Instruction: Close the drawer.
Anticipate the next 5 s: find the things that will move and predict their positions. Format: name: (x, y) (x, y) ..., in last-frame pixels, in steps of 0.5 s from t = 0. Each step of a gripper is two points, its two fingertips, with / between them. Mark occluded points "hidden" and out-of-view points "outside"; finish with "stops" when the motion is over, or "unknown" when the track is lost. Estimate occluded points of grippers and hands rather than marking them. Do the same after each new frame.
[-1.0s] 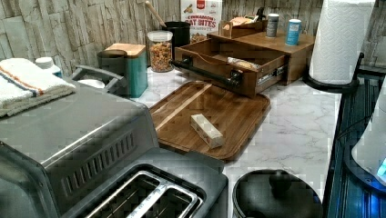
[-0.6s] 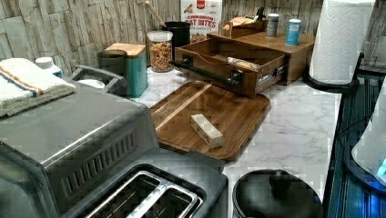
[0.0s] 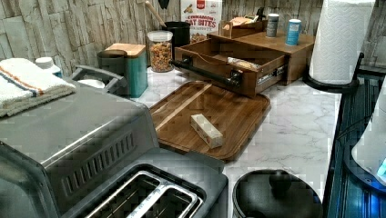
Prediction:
wooden drawer with black handle: (230, 64) (230, 64) (230, 64) (230, 64) (230, 64) (230, 64) (231, 64) (233, 63) (242, 59) (251, 56) (260, 52)
black robot gripper: (163, 8)/(166, 8) (162, 31)/(165, 31) (166, 48)/(169, 48) (170, 63)/(173, 63) (174, 68)/(177, 68) (179, 75)/(182, 76) (188, 78)/(191, 79) (195, 77)/(198, 78) (206, 72)/(209, 73) (217, 68)/(220, 68) (229, 63)/(232, 63)

